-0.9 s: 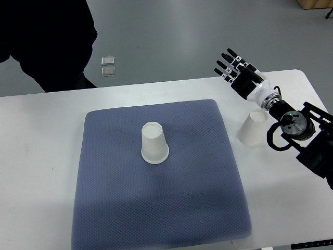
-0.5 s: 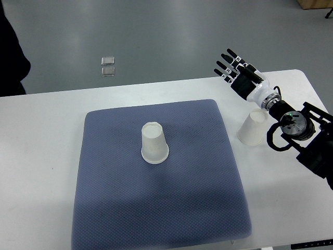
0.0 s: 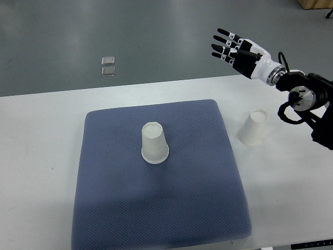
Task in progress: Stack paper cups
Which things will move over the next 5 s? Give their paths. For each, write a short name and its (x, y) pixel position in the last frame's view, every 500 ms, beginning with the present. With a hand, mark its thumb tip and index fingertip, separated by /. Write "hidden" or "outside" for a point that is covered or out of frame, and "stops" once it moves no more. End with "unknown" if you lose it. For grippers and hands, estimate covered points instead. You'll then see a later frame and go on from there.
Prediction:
white paper cup: (253, 128) (253, 128) (253, 128) (253, 128) (253, 128) (253, 128) (253, 128) (253, 128) (253, 128) (252, 126) (247, 92)
black and white robot hand: (231, 54)/(219, 30) (212, 90)/(197, 64) (245, 98)/(217, 77) (265, 106)/(232, 87) (268, 113)/(241, 94) (271, 121)/(251, 100) (265, 126)/(248, 104) (257, 131)/(242, 110) (257, 130)/(244, 111) (256, 128)/(246, 115) (253, 92)/(241, 80)

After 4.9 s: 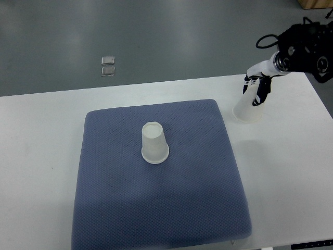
white paper cup: (249, 104) (239, 43) (174, 74) (156, 96) (157, 105) (156, 114) (155, 115) (154, 123) (154, 136) (154, 139) (154, 139)
black and white robot hand: (254, 105)/(243, 93) (248, 42)/(231, 29) (181, 73)/(163, 60) (162, 96)/(145, 84) (162, 105)/(147, 94) (162, 114)/(147, 103) (161, 115)/(146, 103) (161, 117)/(145, 104) (163, 121)/(145, 106) (149, 86)/(137, 66) (177, 46)/(171, 26)

